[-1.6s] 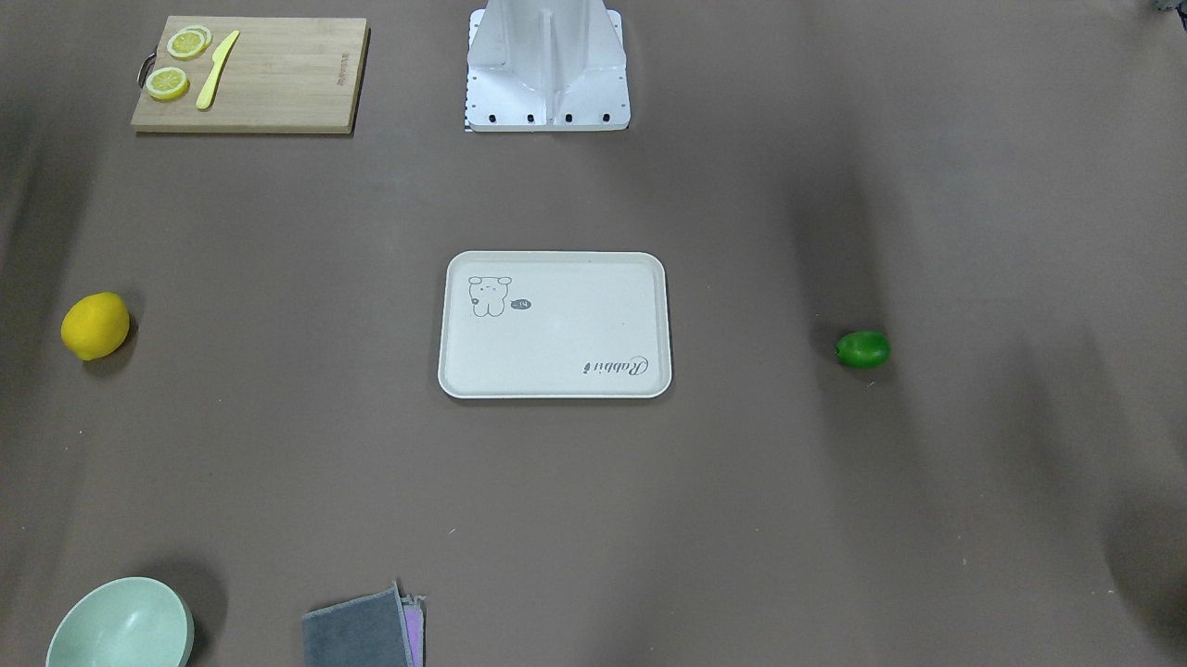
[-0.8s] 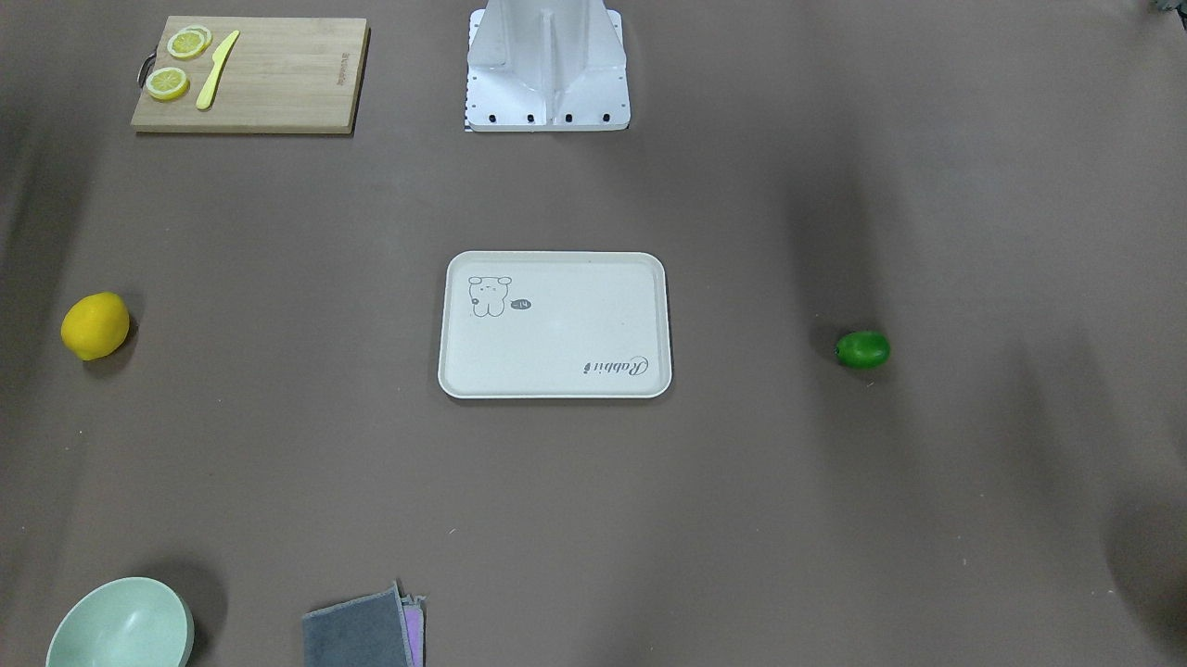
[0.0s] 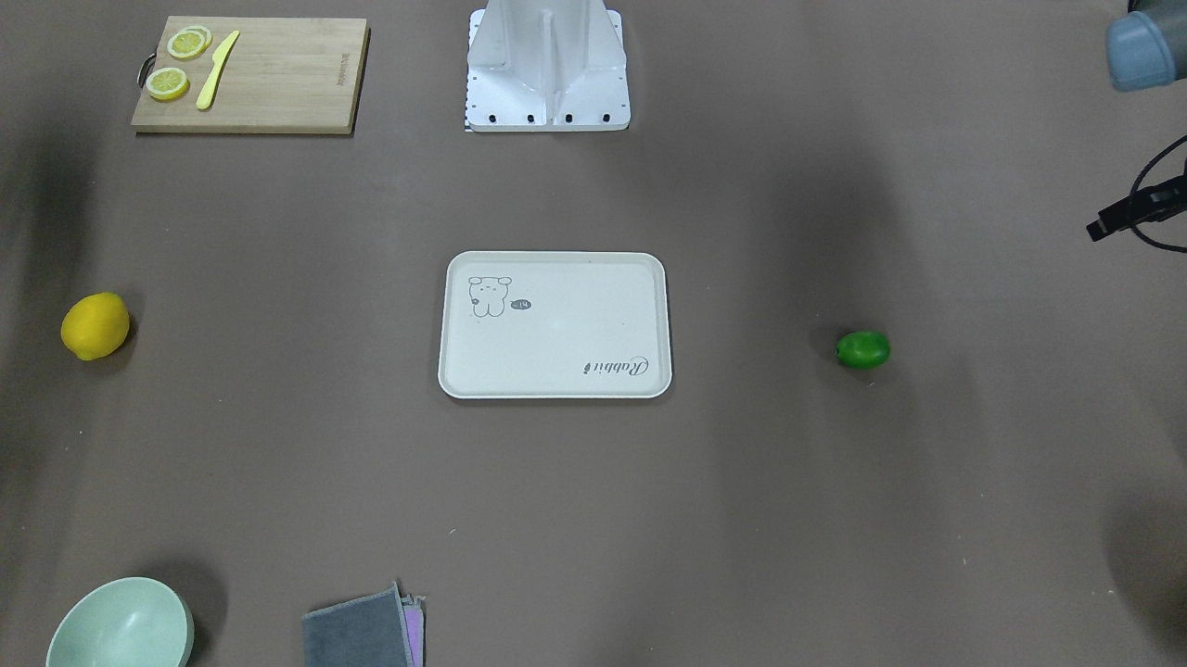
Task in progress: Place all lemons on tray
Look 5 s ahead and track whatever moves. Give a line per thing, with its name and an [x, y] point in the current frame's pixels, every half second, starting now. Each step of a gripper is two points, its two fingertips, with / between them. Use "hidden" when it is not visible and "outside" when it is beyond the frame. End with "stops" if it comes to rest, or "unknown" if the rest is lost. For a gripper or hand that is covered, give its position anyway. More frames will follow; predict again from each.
yellow lemon: [95, 326] [95, 326] [95, 326] [95, 326] [95, 326] [93, 327] [89, 338] [198, 364] [334, 365] [454, 335] [481, 332]
green lime: [862, 348] [862, 348] [862, 348] [862, 348] [862, 348] [862, 348] [870, 352] [883, 354] [889, 350] [890, 342] [890, 333]
robot's left gripper: [1155, 217]/[1095, 234] [1039, 276]/[980, 297] [947, 315]/[891, 338] [910, 336]/[860, 363] [890, 342]/[847, 367] [881, 343]/[845, 364] [886, 346]/[851, 366] [906, 350]/[872, 373] [910, 346]/[877, 368] [913, 335]/[877, 356] [937, 328]/[898, 346]
robot's right gripper: outside [23, 311]/outside [82, 324]/[14, 320] [98, 324]/[30, 320] [119, 324]/[52, 320] [125, 324]/[60, 322] [114, 335]/[67, 334] [192, 370]/[143, 373] [389, 360]/[341, 365] [517, 328]/[472, 332] [525, 323]/[471, 327]

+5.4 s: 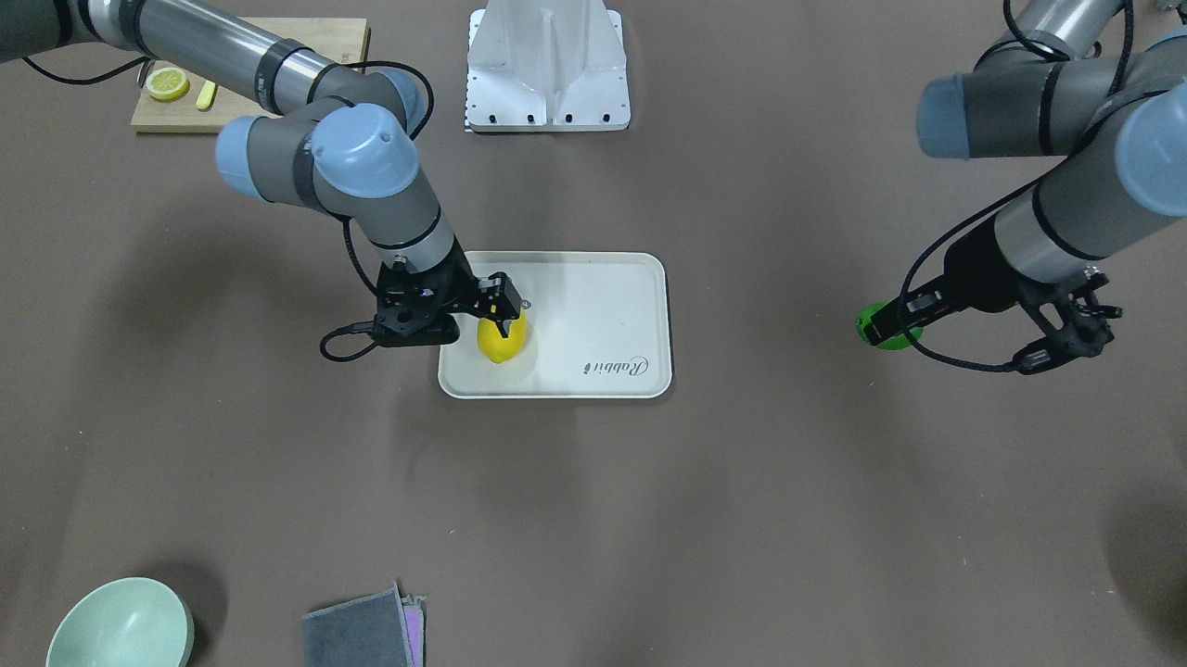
green lime: [890, 326] [792, 358] [722, 361] [669, 350] [615, 338] stops
robot's left gripper: [913, 321]/[871, 337] [818, 355]/[771, 371] [719, 352]/[672, 369] [654, 340]/[611, 356] [637, 331]/[596, 346] [647, 329]/[588, 348] [753, 331]/[691, 348] [952, 318]/[890, 329] [1112, 290]/[1050, 302] outside/[1140, 285] outside
robot's right gripper: [502, 336]/[435, 339] [340, 355]/[267, 352] [158, 337]/[71, 337] [16, 299]/outside outside outside outside stops

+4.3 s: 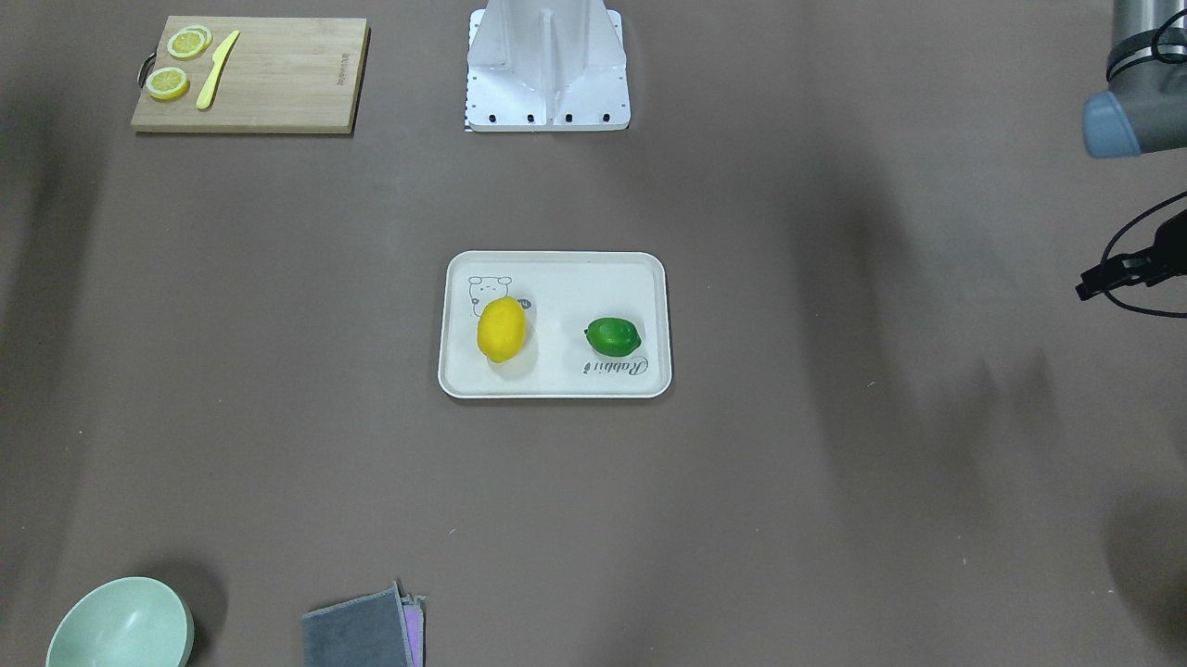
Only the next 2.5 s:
robot's left gripper: [1174, 278]/[1113, 291] outside outside outside stops

